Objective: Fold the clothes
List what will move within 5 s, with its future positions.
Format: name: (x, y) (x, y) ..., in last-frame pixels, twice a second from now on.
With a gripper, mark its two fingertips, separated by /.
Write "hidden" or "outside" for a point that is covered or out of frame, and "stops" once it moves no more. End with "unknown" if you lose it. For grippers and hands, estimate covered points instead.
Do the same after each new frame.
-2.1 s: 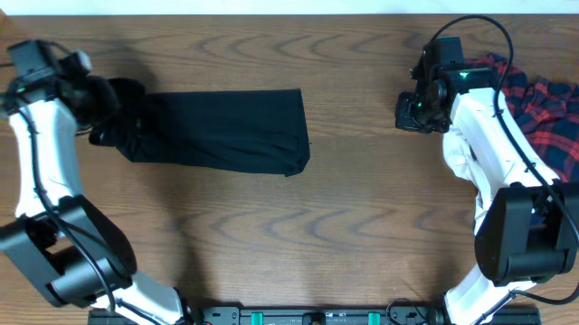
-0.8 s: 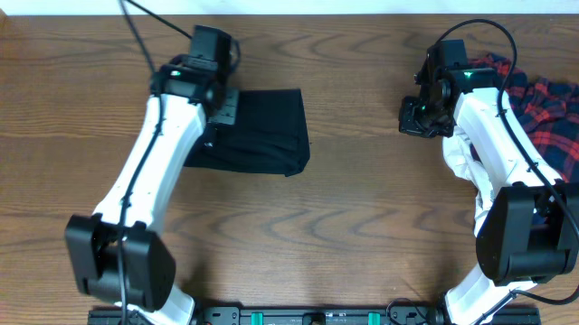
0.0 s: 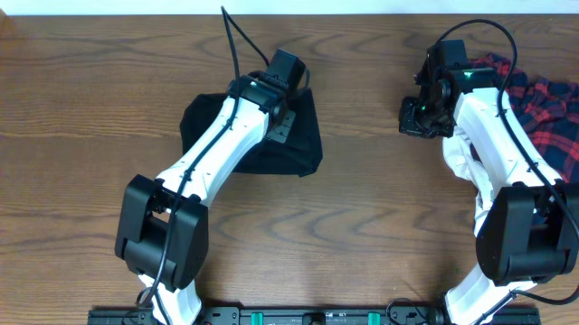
robot's left gripper: (264, 122)/(265, 122) (258, 118)/(259, 118) (248, 92)/(250, 92) (263, 89)/(264, 89) (255, 91)/(290, 104) (246, 79)/(246, 79) (227, 108)/(228, 108) (233, 120)/(241, 120) (236, 157)/(238, 157) (236, 163)/(237, 163) (234, 104)/(235, 104)

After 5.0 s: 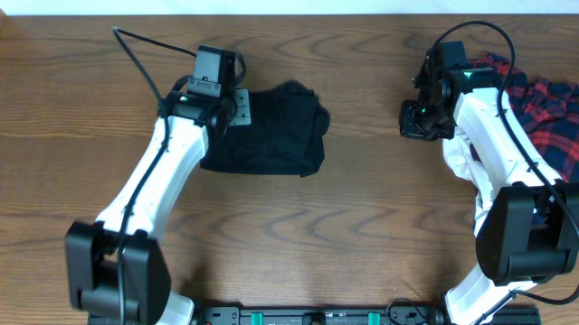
black garment: (263, 131) (263, 131) (263, 131) (263, 131) (263, 131) (270, 140) (268, 142) (268, 143) (268, 143) (260, 143) (255, 144)
robot's left gripper: (234, 104)/(235, 104) (250, 147)/(251, 147) (251, 160)/(251, 160) (245, 106)/(246, 106) (279, 131)/(280, 131) (289, 154)/(289, 154) (228, 101)/(230, 101) (221, 118)/(221, 117) (228, 137)/(229, 137) (212, 140)/(212, 139) (206, 138)/(207, 138)
robot's right gripper: (407, 132)/(410, 133) (407, 132)/(410, 133) (407, 132)/(410, 133) (406, 130)/(409, 131) (406, 130)/(409, 131) (407, 131)/(409, 132) (360, 102)/(360, 102) (300, 104)/(300, 104) (311, 136)/(311, 136) (333, 129)/(333, 129) (330, 129)/(332, 128)

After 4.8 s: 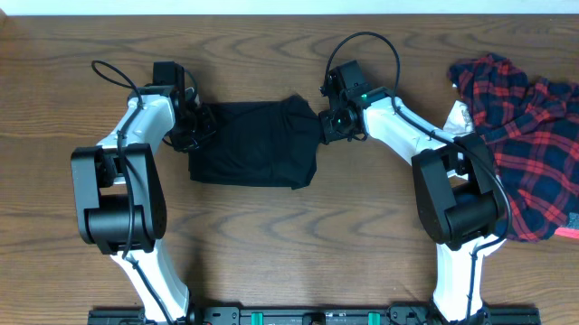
robot's left gripper: (210, 139)/(211, 139) (186, 116)/(187, 116) (216, 145)/(217, 145) (220, 160)/(221, 159) (215, 176)/(216, 175) (211, 167)/(212, 167) (201, 108)/(202, 108) (222, 129)/(224, 129) (225, 144)/(227, 144) (206, 123)/(208, 123) (186, 135)/(199, 132)
robot's right gripper: (330, 129)/(331, 129) (330, 105)/(333, 105) (286, 127)/(289, 126) (288, 148)/(291, 146) (320, 135)/(324, 135) (320, 137)/(325, 136) (309, 97)/(317, 94) (293, 125)/(300, 122) (293, 129)/(301, 126) (330, 102)/(340, 100) (350, 138)/(357, 137)

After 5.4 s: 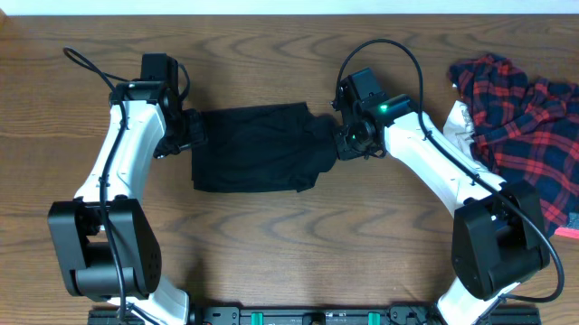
black garment: (262, 148) (262, 148) (262, 148) (262, 148) (265, 148) (244, 139) (209, 123) (202, 118) (197, 120) (177, 130) (167, 137)
robot's left gripper: (173, 147)/(200, 140) (163, 148)/(197, 135) (194, 158)/(225, 145) (209, 159)/(233, 147) (221, 155)/(222, 155) (204, 129)/(205, 129) (179, 111)/(180, 111) (173, 104)/(175, 104) (157, 108)/(159, 107) (139, 141)/(141, 141) (114, 154)/(116, 154)
robot's right gripper: (340, 149)/(349, 146) (327, 148)/(337, 145) (326, 149)/(336, 145) (317, 140)/(325, 137) (307, 154)/(315, 150) (312, 150)/(319, 147) (324, 121)/(331, 118) (325, 124)/(333, 121) (326, 124)/(333, 121) stops

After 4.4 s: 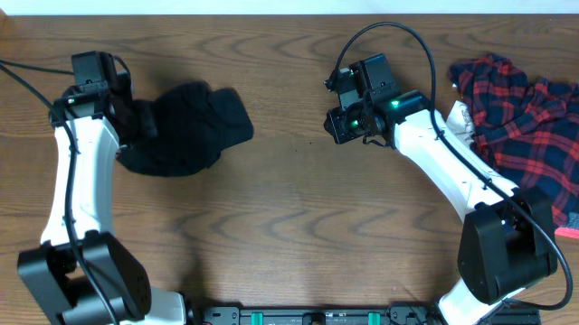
black garment: (179, 129) (169, 136) (160, 143) (154, 147) (150, 141) (158, 95) (216, 67) (239, 56) (225, 53) (199, 88) (187, 113)
robot's left gripper: (140, 134)/(141, 133) (120, 152)/(122, 152) (100, 160)/(102, 159) (100, 158)/(102, 158) (91, 163)/(92, 162) (129, 85)/(130, 85) (211, 41)/(212, 40) (220, 9)/(221, 9) (175, 60)/(177, 60) (154, 108)/(156, 107) (126, 147)/(159, 134)
robot's right gripper: (326, 126)/(334, 123) (327, 128)/(335, 125) (328, 130)/(336, 127) (328, 130)/(336, 128) (330, 132)/(338, 129) (331, 131)/(339, 128) (334, 134)/(339, 133) (352, 125)/(357, 124) (356, 131)/(361, 130) stops

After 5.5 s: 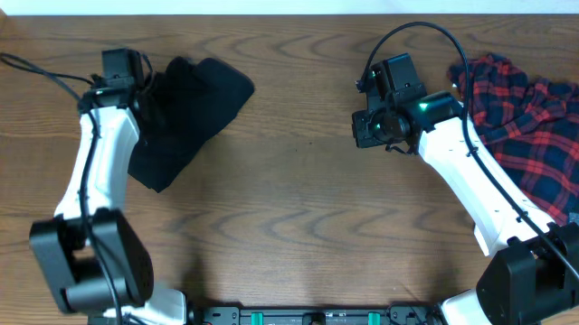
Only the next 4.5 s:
black garment: (183, 117) (183, 117) (180, 117) (170, 115) (165, 115) stops
robot's left gripper: (124, 127)/(141, 119) (143, 58)/(144, 57) (171, 93)/(172, 93) (145, 95)/(146, 94) (125, 100)/(146, 90) (146, 95)/(169, 86) (157, 116)/(179, 108) (130, 108)/(167, 94) (136, 145)/(171, 133) (145, 159)/(179, 147)

